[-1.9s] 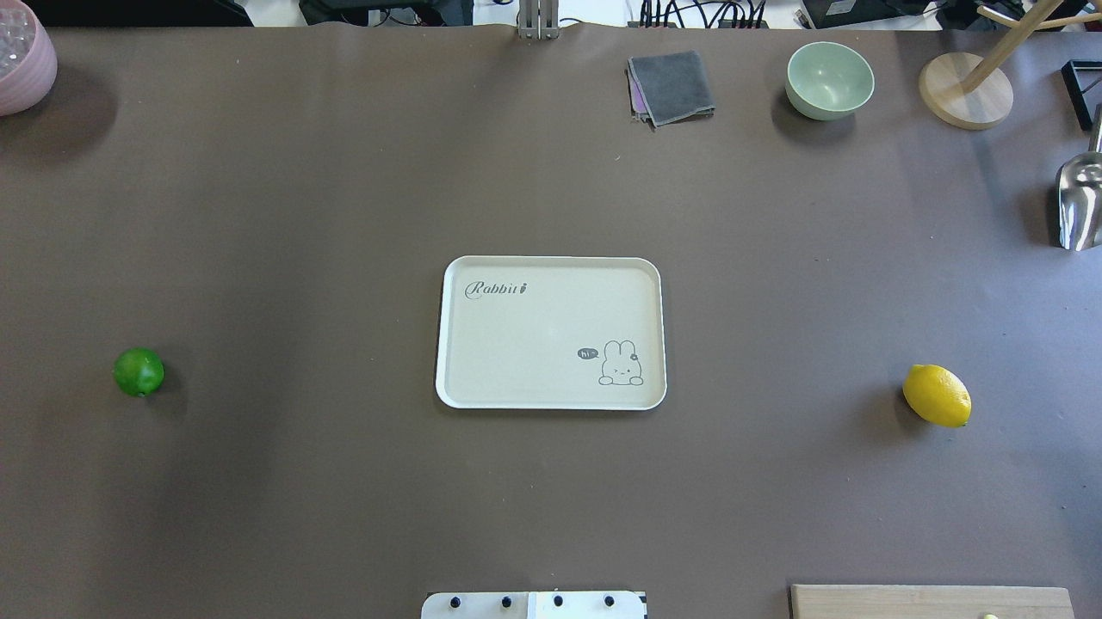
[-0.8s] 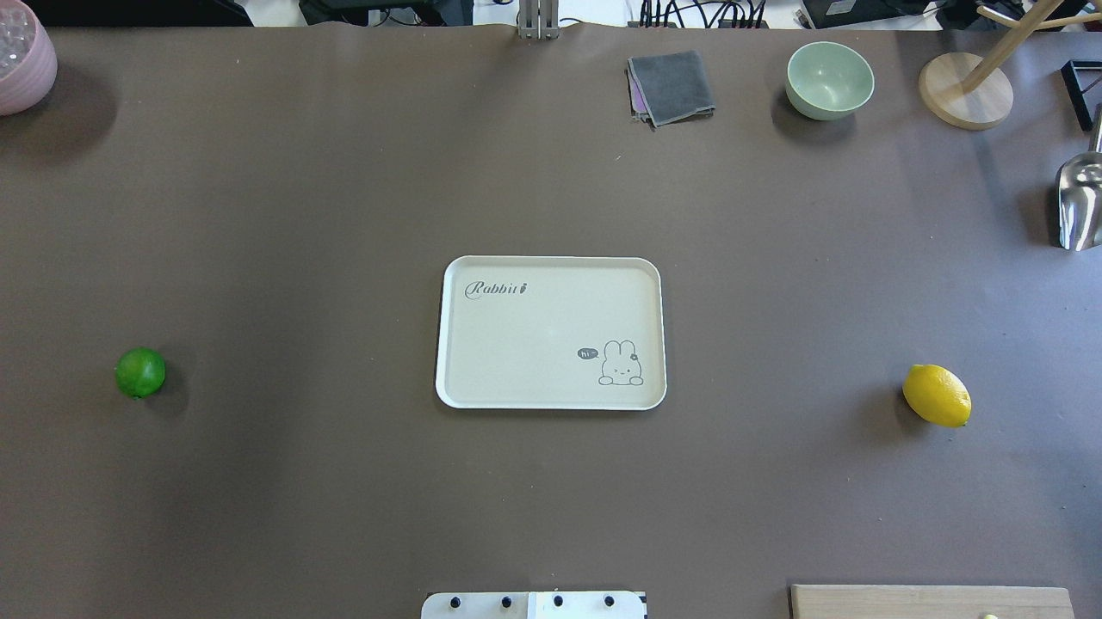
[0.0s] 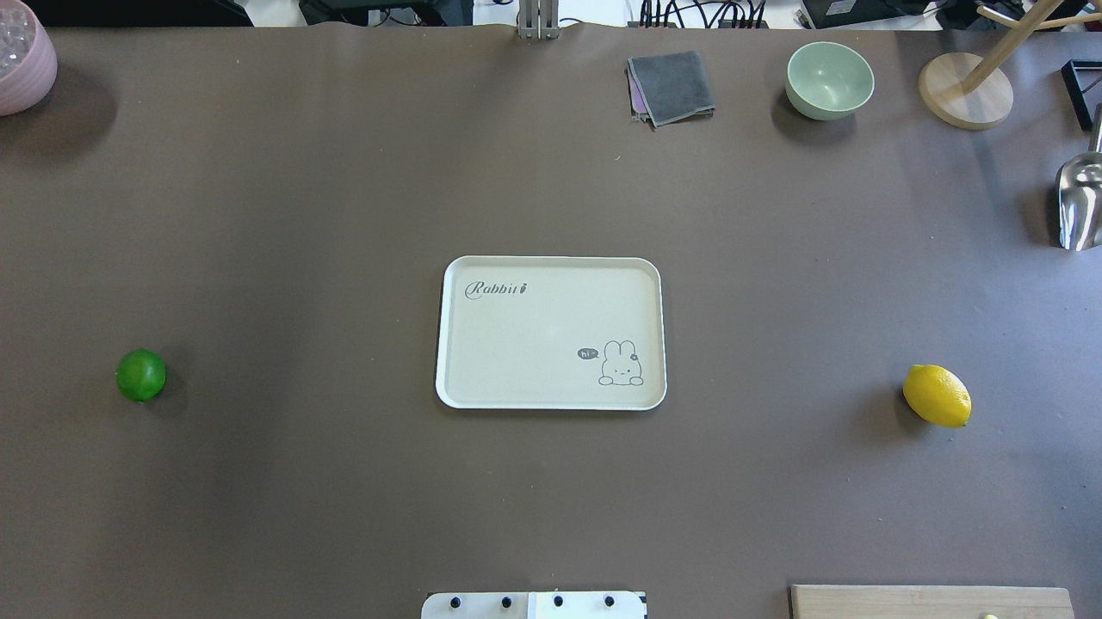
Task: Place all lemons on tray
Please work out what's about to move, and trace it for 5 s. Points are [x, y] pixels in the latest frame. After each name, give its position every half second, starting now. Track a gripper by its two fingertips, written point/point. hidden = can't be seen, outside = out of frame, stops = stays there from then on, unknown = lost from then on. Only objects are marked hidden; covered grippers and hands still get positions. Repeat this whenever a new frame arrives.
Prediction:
green lime: [141, 375] [140, 375] [140, 375] [141, 375] [143, 376] [146, 376] [210, 345] [325, 324] [463, 348] [515, 352] [522, 340]
robot's left gripper: outside [4, 243]/[43, 268] [55, 323]/[96, 345] [91, 364]/[135, 385] [119, 356]/[162, 374] [141, 357]/[172, 371] [198, 332]/[222, 340] [315, 304]/[340, 305] [467, 337]/[497, 336] [503, 335]/[534, 332] [442, 307]/[496, 304]
robot's right gripper: outside [1066, 320]/outside [1050, 320]/outside [1049, 321]/outside [1050, 320]/outside [1050, 320]/outside [1050, 319]/outside [1048, 320]/outside [1042, 320]/outside [1030, 316]/[1091, 314] [1021, 303]/[1085, 296]

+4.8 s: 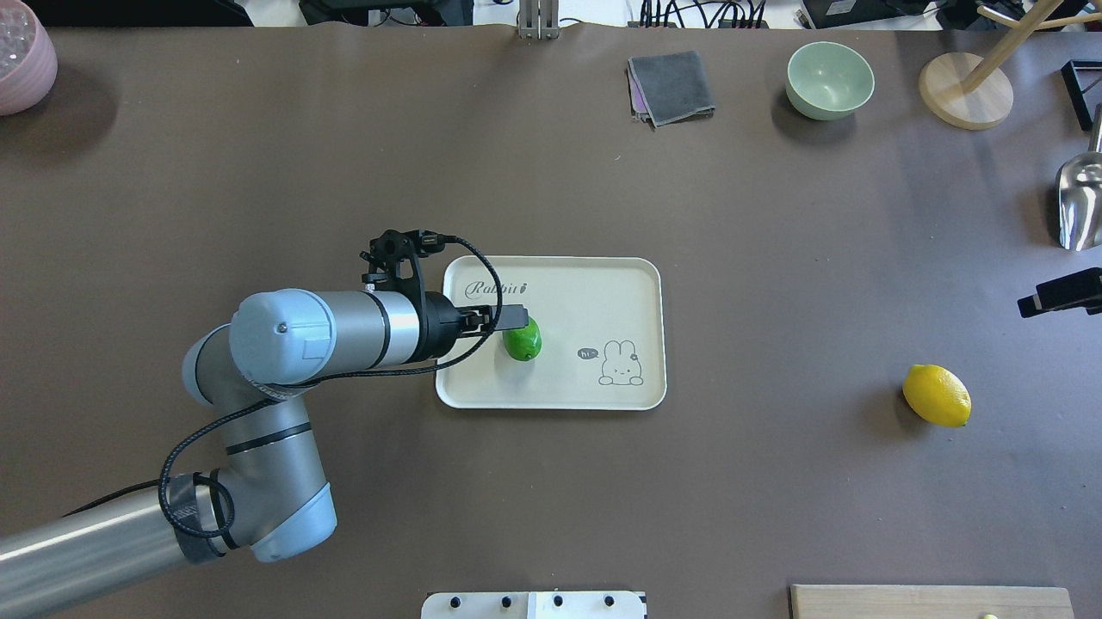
yellow lemon: [937, 395] [937, 395] [937, 395] [937, 395] [937, 395] [921, 385] [858, 349] [715, 318] [621, 304] [603, 296] [603, 296]
robot's left gripper: [472, 318]/[520, 314] [392, 289]/[446, 290] [384, 287]/[438, 289] [385, 289]/[439, 290] [384, 291]/[437, 293] stops
robot's right gripper: [1024, 308]/[1086, 305] [995, 311]/[1062, 295] [944, 367]/[1004, 338] [934, 403]/[990, 369] [924, 415]/[978, 380] [912, 406]/[949, 382] [847, 358]/[888, 342] [695, 319]/[742, 323] [590, 296]/[634, 308] [614, 279]/[681, 290] [771, 242]/[845, 232]

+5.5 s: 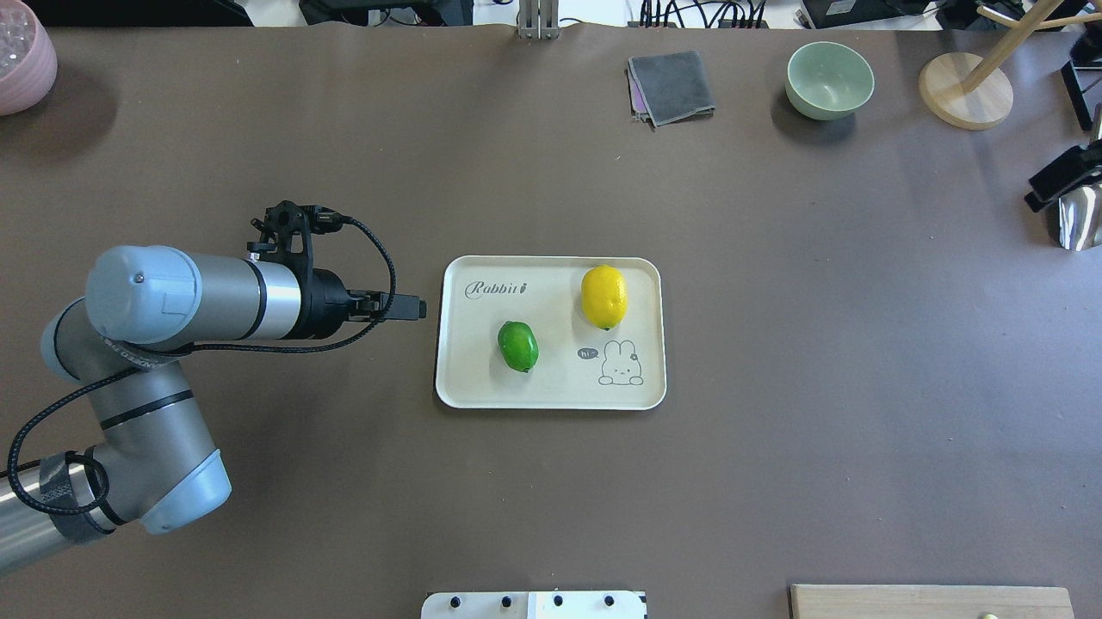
robot's left gripper: [370, 305]/[423, 308] [303, 263]/[355, 276] [101, 167]/[152, 193] outside outside outside outside outside outside stops
robot's right gripper: [1035, 204]/outside outside outside outside outside outside outside outside outside outside outside

